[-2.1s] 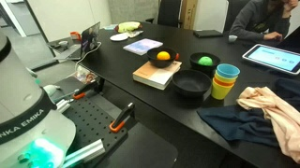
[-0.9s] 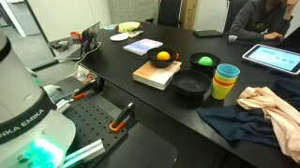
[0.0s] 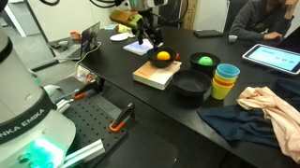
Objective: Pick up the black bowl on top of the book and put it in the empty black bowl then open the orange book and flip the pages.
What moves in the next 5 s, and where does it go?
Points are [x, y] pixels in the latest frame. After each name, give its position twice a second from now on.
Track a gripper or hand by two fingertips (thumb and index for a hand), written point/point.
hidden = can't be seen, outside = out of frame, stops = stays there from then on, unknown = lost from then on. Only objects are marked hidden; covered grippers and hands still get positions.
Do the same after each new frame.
black bowl: [162, 57] [163, 58] [166, 56] [166, 56] [166, 56] [166, 56] [166, 57] [168, 57] [180, 56] [191, 57] [193, 65]
orange ball: [163, 57] [164, 57] [168, 56] [168, 56] [168, 56] [168, 56] [168, 56] [170, 57] [182, 55] [193, 56] [196, 63]
gripper: [156, 50]/[142, 44] [163, 65]/[151, 58] [160, 55]/[151, 48] [161, 49]/[152, 41] [169, 57]/[162, 51] [169, 64]/[164, 59] [167, 63]/[166, 61] [172, 60]/[172, 60] [180, 63]/[180, 63] [193, 62]/[193, 62] [187, 72]/[187, 71]

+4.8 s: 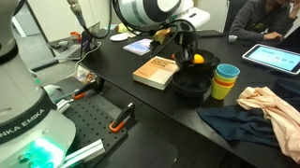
black bowl: [194, 62] [192, 69] [190, 78] [189, 83] [189, 84] [189, 84] [189, 84] [189, 84] [195, 85] [200, 86] [200, 86]
orange ball: [197, 60] [194, 67] [191, 78] [191, 83] [191, 83] [191, 83] [191, 83] [191, 83] [197, 85] [201, 86] [201, 86]
black bowl: [192, 84] [192, 84] [191, 85] [189, 87] [189, 87] [189, 87] [189, 87] [189, 87] [196, 88] [200, 90] [200, 90]
stack of colourful cups: [225, 81] [225, 81] [225, 81] [225, 81] [225, 81] [225, 81] [225, 81] [225, 81] [229, 82] [232, 82] [232, 82]
hand on the right: [289, 3]/[289, 0] [289, 3]/[289, 0] [289, 3]/[289, 0] [289, 3]/[289, 0] [289, 3]/[289, 0] [289, 3]/[289, 0] [289, 3]/[289, 0] [289, 3]/[289, 0] [289, 3]/[289, 0] [283, 7]/[285, 3] [283, 4]/[285, 1]
gripper: [193, 69]/[193, 68] [184, 76]/[184, 75] [186, 84]/[187, 82] [186, 85]/[185, 76] [171, 64]/[166, 53] [144, 58]/[135, 50] [142, 77]/[131, 69] [158, 76]/[147, 68] [168, 78]/[156, 71] [171, 81]/[159, 73] [168, 81]/[157, 72]

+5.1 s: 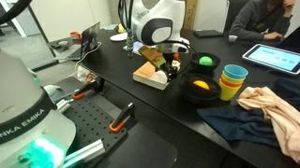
orange book: [157, 72] [156, 72] [156, 72] [156, 71] [155, 68] [151, 65] [149, 67] [149, 70] stops
gripper: [168, 81]/[157, 71] [168, 80]/[157, 69] [168, 77]/[158, 65] [167, 67]/[157, 55] [156, 52]/[146, 42] [143, 43]/[131, 34] [132, 42]/[120, 33] [138, 52]/[126, 43] [151, 65]/[139, 56] [159, 74]/[147, 65] [165, 77]/[153, 68]

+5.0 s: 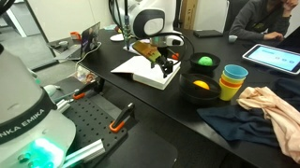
hand on the right: [284, 4]/[285, 1] [271, 3]/[275, 0] [267, 2]/[272, 0] [266, 2]/[271, 0] [265, 2]/[270, 0] [268, 2]/[272, 0] [270, 4]/[273, 0] [270, 4]/[274, 0] stops
gripper: [165, 77]/[153, 68] [168, 80]/[157, 71] [166, 82]/[155, 72] [167, 81]/[156, 70] [167, 77]/[157, 66] [164, 74]/[155, 62] [164, 70]/[154, 60] [162, 66]/[151, 59] [158, 62]/[151, 58] [155, 58]/[150, 56] [147, 52]/[142, 51]

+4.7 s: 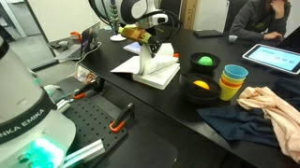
orange book: [150, 68] [148, 66] [146, 65] stops
hand on the right: [270, 5]/[274, 0] [273, 6]/[275, 2] [275, 8]/[276, 4] [276, 9]/[276, 5] [274, 8]/[274, 3] [272, 6]/[274, 1] [273, 6]/[274, 1] [273, 6]/[274, 1] [280, 8]/[281, 4] [284, 5]/[285, 2] [284, 5]/[285, 1]
gripper: [153, 56]/[148, 54] [143, 51]/[139, 50] [129, 50]/[125, 49] [121, 55]/[113, 53] [120, 58]/[107, 52] [125, 58]/[111, 54] [129, 60]/[115, 56] [120, 60]/[105, 56] [117, 57]/[102, 53] [130, 50]/[115, 48] [150, 43]/[133, 45]

